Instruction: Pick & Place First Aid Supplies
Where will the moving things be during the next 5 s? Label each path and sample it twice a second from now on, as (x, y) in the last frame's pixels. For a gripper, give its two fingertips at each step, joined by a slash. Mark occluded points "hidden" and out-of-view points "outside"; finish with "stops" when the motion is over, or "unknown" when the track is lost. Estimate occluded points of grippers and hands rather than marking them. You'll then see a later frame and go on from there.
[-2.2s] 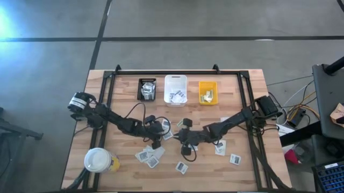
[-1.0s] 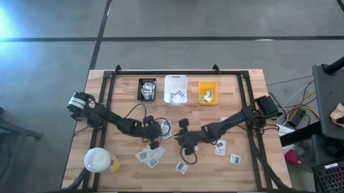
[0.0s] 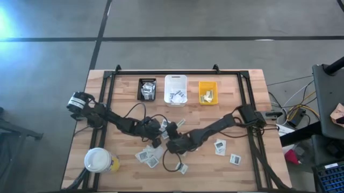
robot's left gripper: (161, 133)/(161, 133) (161, 135)/(161, 135) (162, 137)/(162, 137) (163, 135)/(163, 135) (156, 119)/(156, 119) (152, 115)/(152, 115) (152, 114)/(152, 115) (152, 110)/(154, 116) (157, 114)/(158, 121) stops
robot's right gripper: (170, 138)/(168, 134) (170, 133)/(168, 130) (168, 133)/(167, 132) (168, 134)/(168, 134) (169, 131)/(169, 131) (169, 121)/(169, 121) (168, 116)/(168, 116) (167, 116)/(167, 116) (167, 116)/(167, 116) (166, 118)/(166, 118) (164, 117)/(164, 117)

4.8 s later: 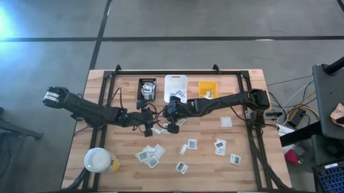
robot's left gripper: (159, 114)/(160, 120) (159, 116)/(159, 117) (159, 116)/(159, 116) (151, 103)/(151, 103) (139, 83)/(139, 83) (141, 83)/(141, 83) (144, 88)/(144, 88) (148, 93)/(148, 93) (146, 90)/(147, 91) (148, 85)/(150, 88) (155, 107)/(155, 111)
robot's right gripper: (164, 117)/(164, 117) (164, 117)/(164, 117) (164, 118)/(164, 116) (174, 117)/(175, 114) (181, 119)/(182, 116) (184, 121)/(184, 119) (184, 123)/(184, 122) (184, 123)/(184, 122) (184, 123)/(185, 122) (185, 125)/(185, 124) (185, 130)/(185, 128)

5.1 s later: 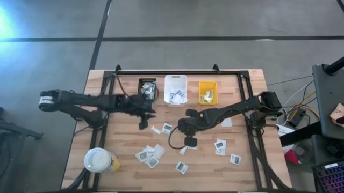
robot's left gripper: (155, 112)/(156, 116) (151, 127)/(151, 131) (151, 127)/(151, 128) (153, 128)/(153, 128) (154, 128)/(154, 128) (153, 127)/(153, 127) (152, 128)/(152, 128) (151, 130)/(151, 130) stops
robot's right gripper: (184, 131)/(184, 130) (176, 138)/(176, 137) (167, 139)/(167, 138) (161, 141)/(161, 141) (160, 139)/(160, 139) (161, 138)/(161, 138) (161, 137)/(161, 137) (160, 137)/(159, 136) stops

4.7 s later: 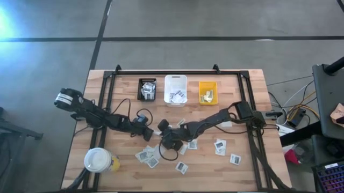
narrow white bandage packet: (157, 132) (157, 133) (158, 134) (159, 132) (161, 127) (163, 122) hidden hidden (210, 98) hidden hidden
robot's left gripper: (152, 132)/(152, 132) (153, 133)/(153, 133) (154, 133)/(154, 133) (154, 133)/(154, 133) (155, 129)/(155, 129) (150, 117)/(150, 117) (149, 111)/(149, 111) (149, 106)/(149, 106) stops
robot's right gripper: (162, 138)/(160, 135) (161, 135)/(160, 133) (160, 134)/(159, 132) (159, 134)/(159, 134) (161, 132)/(161, 132) (165, 125)/(165, 125) (178, 105)/(178, 105) (192, 93)/(192, 93) (200, 85)/(200, 85) (208, 88)/(208, 88) (211, 92)/(211, 92)

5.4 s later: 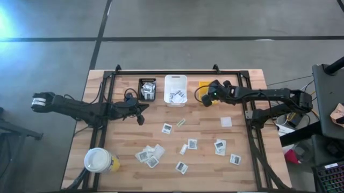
robot's left gripper: (149, 105)/(149, 105) (151, 110)/(151, 110) (154, 117)/(154, 117) (159, 122)/(159, 122) (164, 125)/(164, 125) (165, 125)/(165, 125) (165, 126)/(165, 126) (163, 126)/(163, 126) (162, 127)/(162, 127) (162, 128)/(162, 128) (162, 131)/(162, 131)
robot's right gripper: (208, 92)/(210, 90) (199, 102)/(200, 100) (193, 116)/(193, 115) (183, 127)/(183, 127) (175, 130)/(175, 130) (171, 133)/(171, 133) (168, 135)/(168, 135) (169, 134)/(169, 134) (173, 135)/(171, 132) (170, 133)/(168, 131) (167, 132)/(166, 131)

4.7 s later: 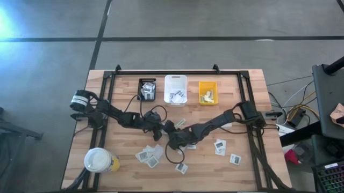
square white packet with dark label: (166, 130) (165, 131) (166, 128) (167, 125) (167, 123) (166, 122) (163, 122) (163, 122) (160, 115) (152, 97) (148, 87)
robot's left gripper: (162, 129)/(162, 129) (163, 130)/(163, 130) (159, 123)/(159, 123) (155, 118)/(155, 118) (156, 121)/(156, 123) (160, 117)/(160, 123) (162, 119)/(161, 125) (161, 122)/(161, 122) (159, 120)/(159, 120) (153, 104)/(153, 104) (146, 90)/(146, 90)
robot's right gripper: (168, 133)/(167, 131) (167, 131)/(166, 130) (166, 131)/(166, 131) (168, 127)/(168, 127) (170, 123)/(170, 123) (168, 123)/(168, 123) (164, 122)/(164, 122) (164, 122)/(164, 122) (166, 122)/(166, 119) (173, 122)/(174, 117) (175, 121)/(176, 118)

